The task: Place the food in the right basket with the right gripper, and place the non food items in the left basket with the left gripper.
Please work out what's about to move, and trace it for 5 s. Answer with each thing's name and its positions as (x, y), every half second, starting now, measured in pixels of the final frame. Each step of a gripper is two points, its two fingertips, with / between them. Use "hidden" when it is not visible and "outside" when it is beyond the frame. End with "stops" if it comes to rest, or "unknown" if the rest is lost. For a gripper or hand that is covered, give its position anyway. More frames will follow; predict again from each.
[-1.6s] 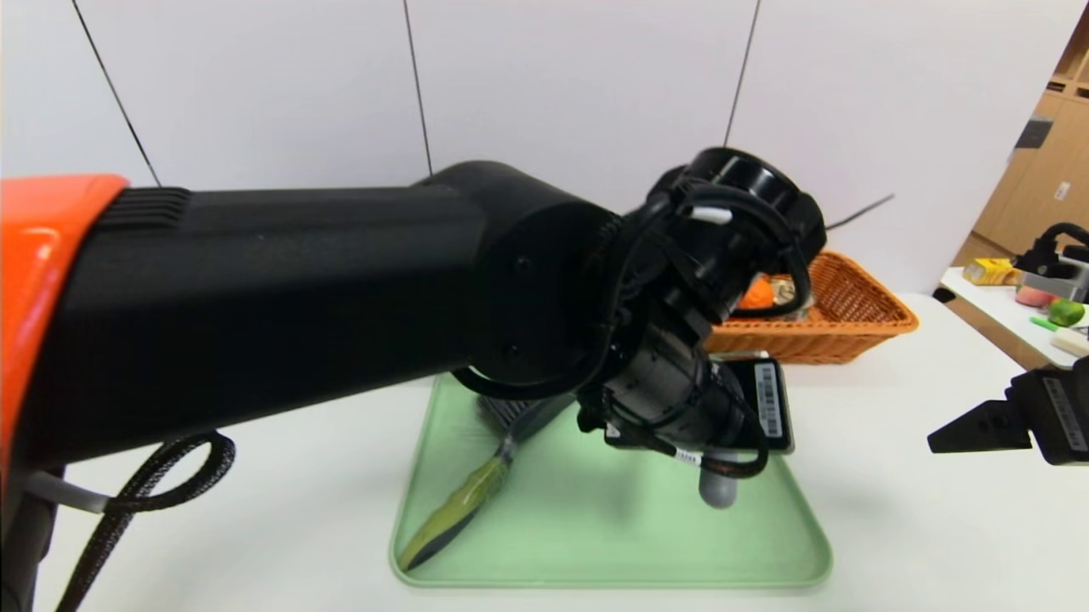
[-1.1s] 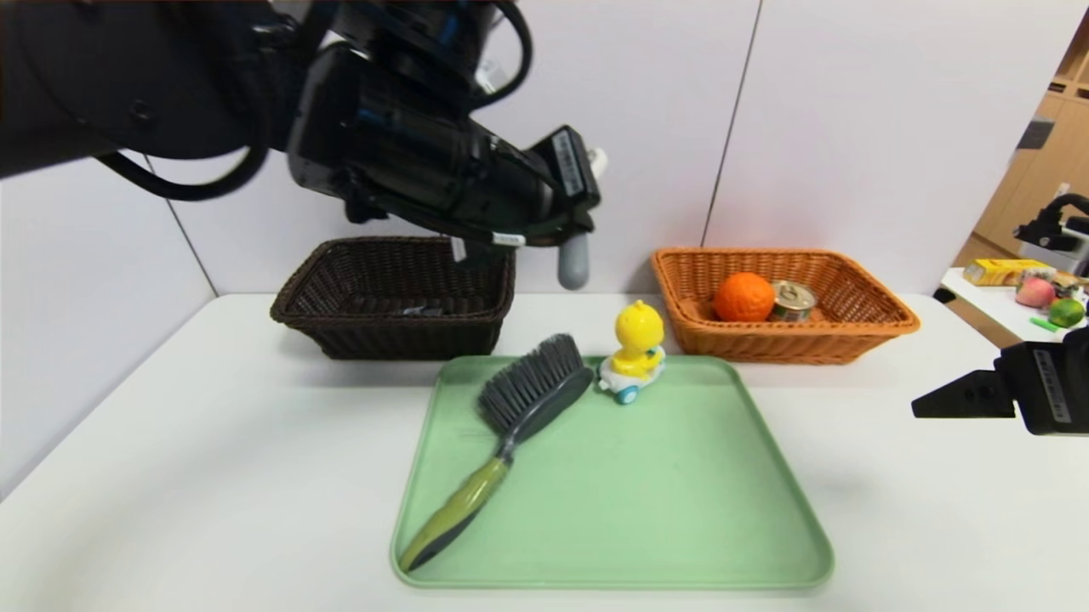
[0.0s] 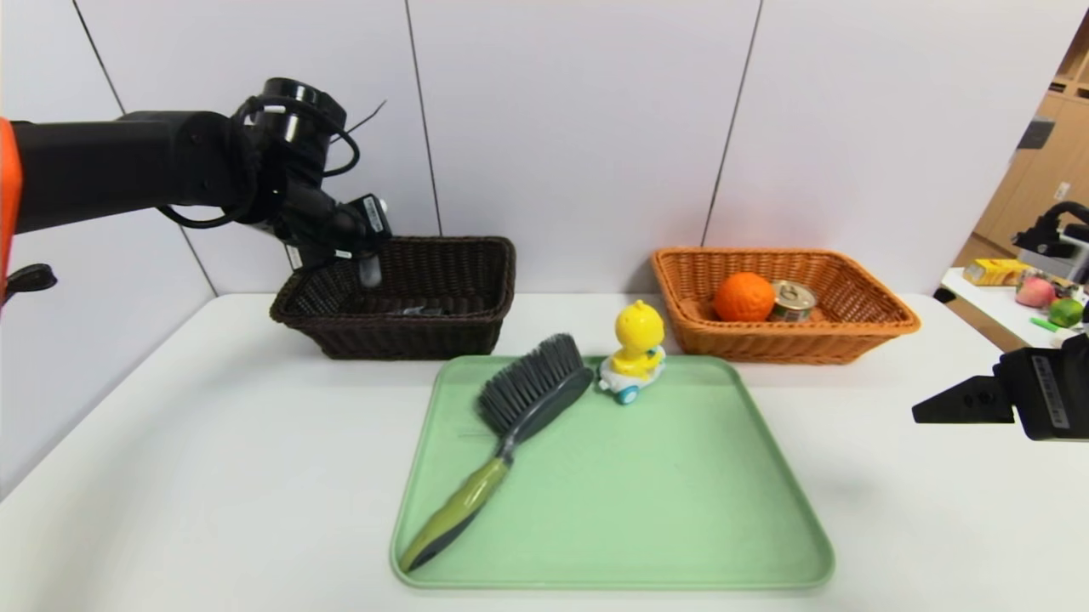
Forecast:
white and gray peeler: (373, 245) (370, 270) (367, 294) (366, 301) hidden (366, 301) stops
robot's left gripper: (364, 254)/(373, 250) (352, 276)/(389, 261) (372, 238)/(431, 215) (465, 264)/(540, 249) (498, 271)/(575, 253) (565, 330)/(637, 361) (593, 356)/(657, 400) (600, 346)/(659, 392) (597, 336)/(653, 379) (608, 332)/(663, 372) (611, 338)/(664, 379)
robot's right gripper: (941, 421)/(1057, 423) (943, 428)/(1059, 430) (943, 434)/(1060, 436) (932, 429)/(1048, 432) (931, 433)/(1046, 438) (920, 413)/(1033, 419) (919, 417)/(1032, 423) (919, 417)/(1031, 423) (917, 418)/(1029, 424) (917, 416)/(1028, 422) (912, 406)/(1023, 412)

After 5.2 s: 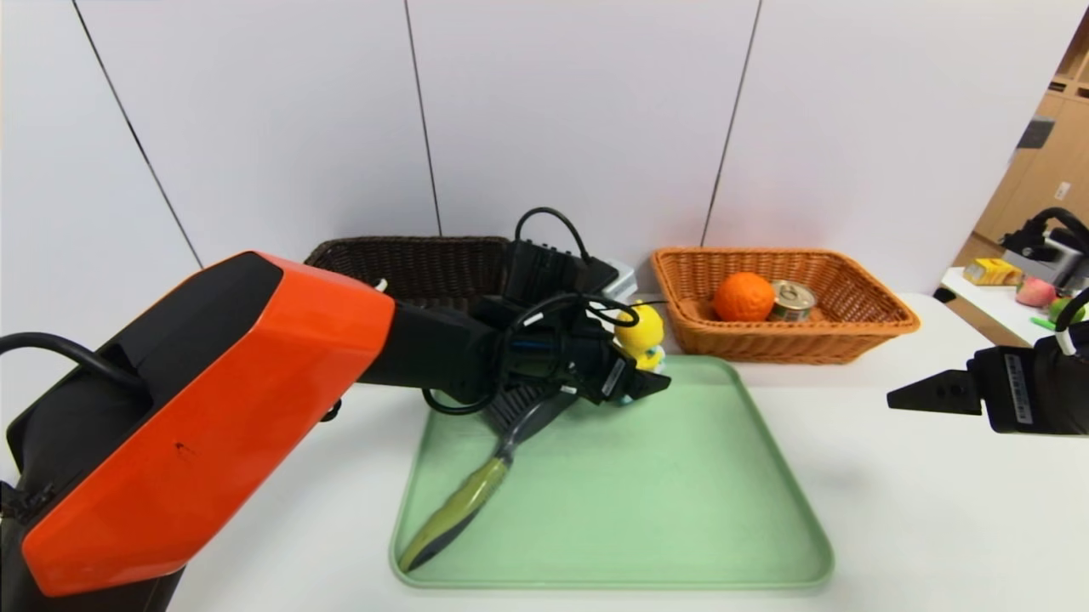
yellow duck toy on wheels: (633, 354) (633, 354) (633, 354) (633, 354) (637, 351) (639, 329) (641, 300) (573, 212) (425, 180) (385, 218) (402, 250)
robot's left gripper: (613, 338)/(665, 379) (615, 342)/(666, 383) (615, 342)/(666, 382) (620, 349)/(654, 376) (625, 357)/(646, 374) (627, 355)/(648, 371) (633, 322)/(657, 337) (569, 228)/(597, 233) (392, 200)/(417, 197) (385, 237)/(409, 236) (404, 266)/(426, 266)

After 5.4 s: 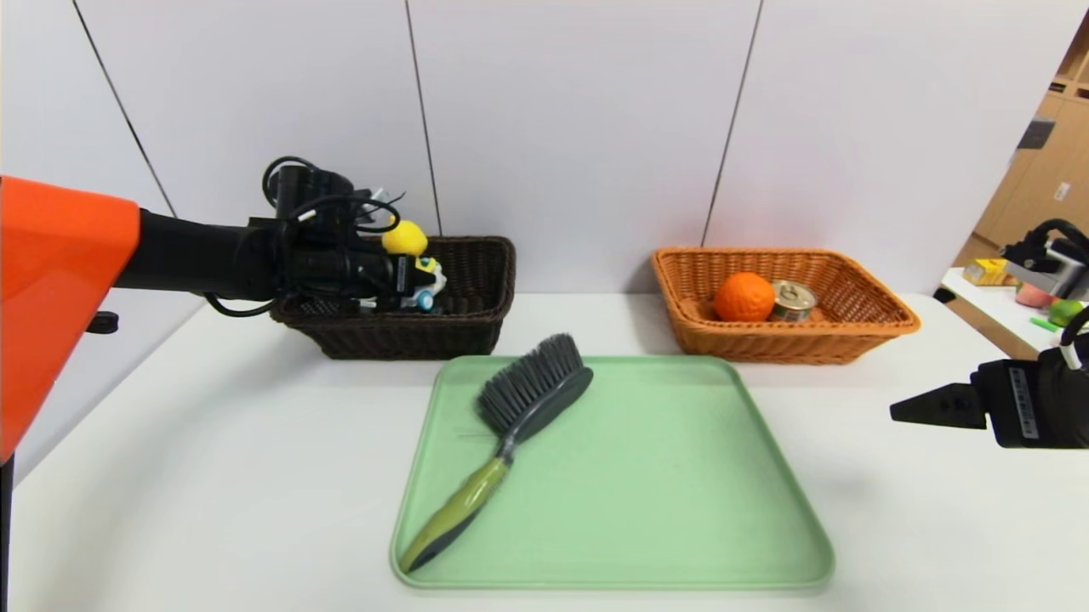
robot's left gripper: (410, 280)/(431, 279) (409, 272)/(436, 272) (396, 239)/(440, 238) (424, 212)/(494, 186) (441, 360)/(524, 397) (423, 430)/(497, 496) (425, 456)/(499, 518) (446, 477)/(518, 538) stops
robot's right gripper: (916, 419)/(1028, 422) (915, 420)/(1026, 423) (918, 420)/(1030, 424) (912, 426)/(1023, 429) (912, 431)/(1023, 434) (913, 436)/(1024, 439) (912, 440)/(1023, 442) (915, 444)/(1026, 447) stops

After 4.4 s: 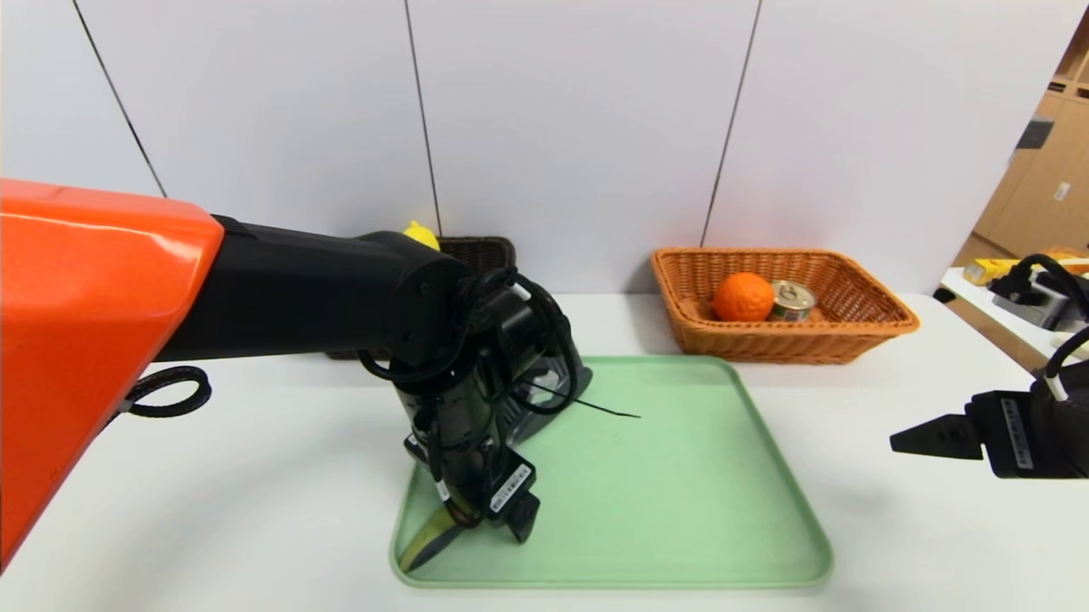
gray brush with green handle: (504, 442) (504, 442) (504, 442) (513, 444) (524, 427) (558, 397) (572, 350) (484, 268) (363, 221) (357, 235) (358, 243)
robot's left gripper: (451, 473)/(520, 532) (451, 474)/(521, 532) (457, 479)/(514, 527) (476, 495)/(492, 508) (489, 474)/(505, 486) (520, 457)/(537, 469) (547, 395)/(567, 406) (435, 301)/(453, 310) (296, 259)/(309, 270) (278, 260)/(284, 277) (292, 256)/(294, 272)
robot's right gripper: (916, 450)/(1028, 453) (916, 450)/(1028, 452) (917, 450)/(1028, 452) (917, 451)/(1029, 453) (918, 451)/(1029, 453) (917, 449)/(1029, 451) (916, 443)/(1027, 445) (913, 438)/(1024, 440) (904, 438)/(1014, 438) (902, 439)/(1012, 438) (897, 444)/(1007, 444)

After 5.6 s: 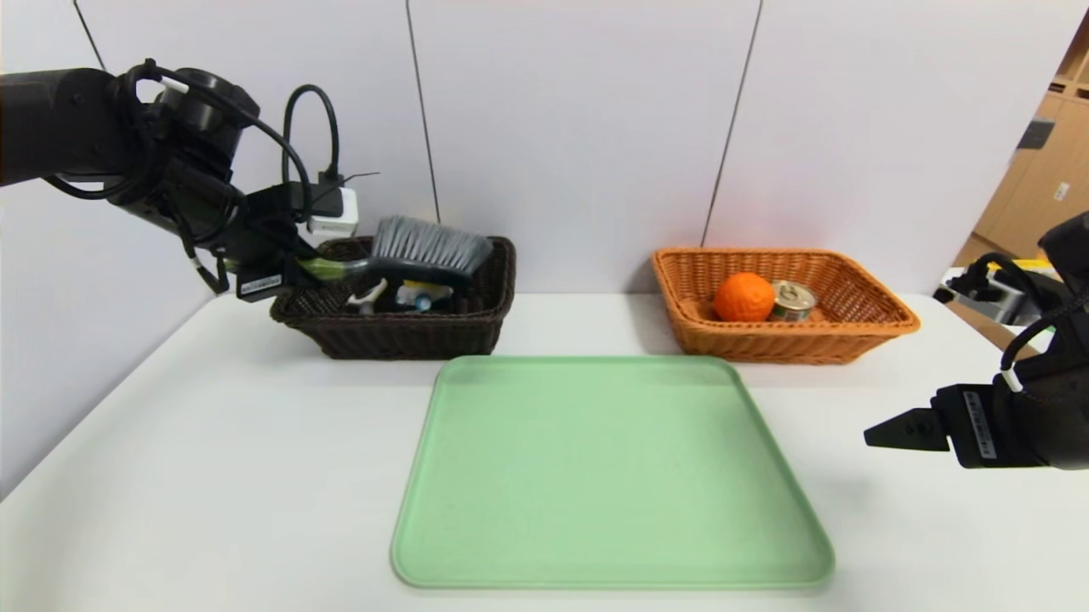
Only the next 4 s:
gray brush with green handle: (378, 262) (383, 287) stops
robot's left gripper: (315, 266)/(316, 282) (318, 256)/(319, 295) (316, 209)/(338, 266) (223, 203)/(309, 212) outside outside outside outside outside
robot's right gripper: (889, 444)/(997, 443) (888, 445)/(996, 444) (891, 424)/(1000, 423) (904, 379)/(1005, 354) (1014, 401)/outside outside outside outside outside

